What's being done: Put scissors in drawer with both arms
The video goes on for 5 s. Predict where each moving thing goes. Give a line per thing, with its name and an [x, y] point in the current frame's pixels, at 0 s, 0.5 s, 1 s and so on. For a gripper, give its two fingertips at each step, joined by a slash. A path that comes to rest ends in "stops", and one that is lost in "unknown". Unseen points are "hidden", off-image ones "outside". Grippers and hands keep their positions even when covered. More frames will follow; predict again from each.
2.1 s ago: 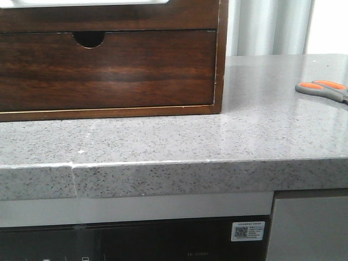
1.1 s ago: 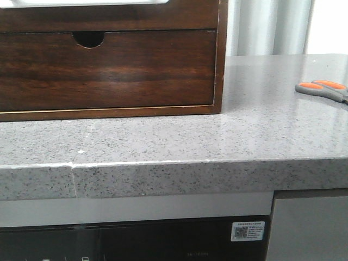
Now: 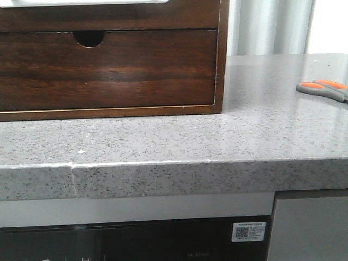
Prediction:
wooden drawer with white handle: [109, 15] [109, 15] [109, 15] [109, 15] [109, 15] [109, 15] [109, 15] [110, 16] [112, 18] [114, 20] [116, 23]
left gripper: outside outside outside outside [61, 7]/[52, 0] [60, 5]/[53, 0] [57, 2]/[55, 0] [41, 2]/[42, 0] [29, 1]/[32, 0] outside outside

